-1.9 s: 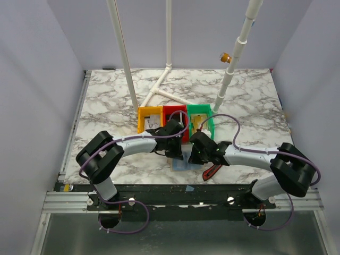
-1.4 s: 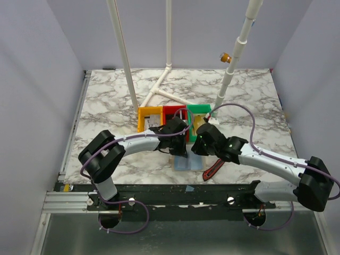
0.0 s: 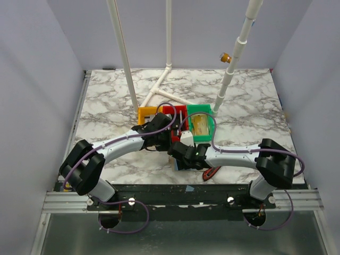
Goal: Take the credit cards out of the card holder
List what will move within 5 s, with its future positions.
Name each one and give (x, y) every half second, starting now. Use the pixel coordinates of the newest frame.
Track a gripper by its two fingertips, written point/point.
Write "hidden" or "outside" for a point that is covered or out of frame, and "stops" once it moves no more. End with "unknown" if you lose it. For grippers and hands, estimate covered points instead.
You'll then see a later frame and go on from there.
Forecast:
robot's left gripper: (174, 150)/(174, 150) (174, 150)/(174, 150) (180, 156)/(180, 156) (188, 155)/(188, 155) (194, 155)/(194, 155) (197, 157)/(197, 157) (198, 158)/(198, 158) (191, 154)/(191, 154) (179, 155)/(179, 155) stops
robot's right gripper: (180, 164)/(190, 161) (186, 163)/(188, 163) (192, 161)/(192, 161) (190, 161)/(192, 161) (191, 157)/(200, 157) (199, 152)/(206, 153) (199, 155)/(205, 156) (195, 157)/(202, 158) (193, 155)/(199, 157) (190, 155)/(195, 156) (190, 157)/(196, 158)

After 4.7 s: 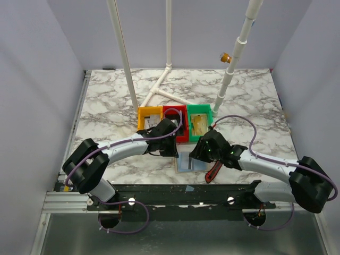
robot's left gripper: (178, 156)/(178, 156) (179, 157)/(179, 157) (181, 159)/(181, 159) stops

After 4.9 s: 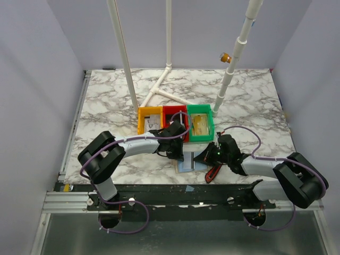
grey credit card with black stripe: (190, 160) (192, 160) (194, 160) (195, 160) (198, 160) (199, 158) (199, 156) (198, 154) (191, 145) (184, 138) (180, 135)
robot's left gripper: (183, 159)/(183, 159) (183, 159)/(183, 159) (183, 159)/(183, 159) (183, 159)/(183, 159) (182, 159)/(182, 159) (182, 159)/(182, 159) (179, 157)/(179, 157) (168, 148)/(179, 148) (167, 147)/(180, 144) (174, 142)/(183, 137) (182, 136)/(182, 136)
robot's right gripper: (195, 159)/(195, 159) (197, 159)/(197, 159) (199, 159)/(199, 159) (201, 159)/(201, 159) (203, 158)/(203, 158) (204, 155)/(204, 155) (204, 153)/(204, 153) (203, 151)/(203, 151) (196, 142)/(196, 142) (187, 134)/(187, 134) (185, 133)/(185, 133)

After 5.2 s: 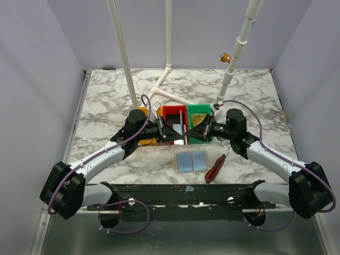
grey credit card with black stripe: (180, 134) (167, 130) (153, 124) (153, 127) (153, 129) (151, 130) (149, 130) (149, 130) hidden hidden hidden
robot's left gripper: (182, 136)/(182, 136) (175, 134)/(175, 134) (153, 121)/(153, 121) (152, 121)/(152, 121) (153, 123)/(154, 123) (149, 122)/(157, 121) (148, 118)/(157, 117) (150, 127)/(159, 127) (151, 137)/(159, 136) (154, 144)/(162, 143) (160, 146)/(167, 145)
robot's right gripper: (186, 134)/(186, 134) (187, 129)/(196, 137) (192, 130)/(203, 138) (192, 132)/(204, 139) (192, 132)/(204, 139) (192, 132)/(204, 139) (192, 133)/(203, 140) (189, 142)/(203, 146) (188, 157)/(188, 157) (179, 165)/(179, 165) (181, 164)/(181, 164)

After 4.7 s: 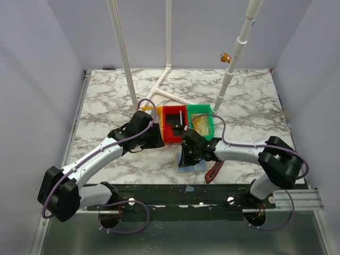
beige card holder with blue sleeves: (191, 161) (192, 161) (192, 162) (193, 162) (193, 162) (193, 162) (193, 162) (193, 162) (193, 162) (190, 163) (184, 164)
robot's left gripper: (156, 145)/(164, 144) (166, 149)/(169, 149) (167, 151)/(170, 151) (168, 155)/(173, 155) (170, 158)/(175, 158) (171, 159)/(177, 159) (171, 159)/(177, 159) (171, 159)/(177, 159) (171, 159)/(177, 159) (171, 160)/(177, 160) (173, 161)/(175, 161)
robot's right gripper: (180, 165)/(180, 165) (182, 162)/(182, 162) (188, 161)/(188, 161) (190, 162)/(190, 162) (190, 162)/(190, 162) (189, 157)/(193, 158) (199, 152)/(210, 154) (198, 152)/(210, 156) (196, 154)/(210, 158) (192, 155)/(205, 159) (187, 153)/(198, 158)

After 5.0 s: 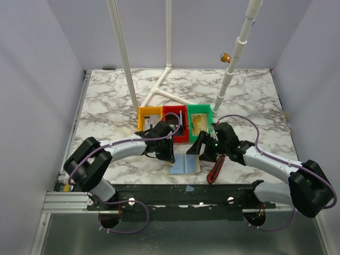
beige card holder with blue sleeves: (184, 164) (181, 162) (179, 162) (176, 160) (175, 160) (173, 160) stops
robot's left gripper: (173, 161)/(175, 161) (174, 161)/(175, 161) (173, 160)/(174, 160) (171, 160)/(172, 160) (168, 160)/(169, 160) (162, 160)/(163, 160) (158, 164)/(158, 164) (158, 163)/(158, 163) (161, 160)/(161, 160) (159, 147)/(159, 147) (151, 134)/(154, 134)
robot's right gripper: (187, 153)/(198, 158) (186, 153)/(191, 157) (188, 153)/(188, 153) (185, 151)/(185, 151) (184, 151)/(184, 151) (182, 151)/(182, 151) (175, 153)/(176, 153) (166, 158)/(168, 158) (166, 158)/(170, 160) (165, 156)/(171, 157) (163, 134)/(178, 137)

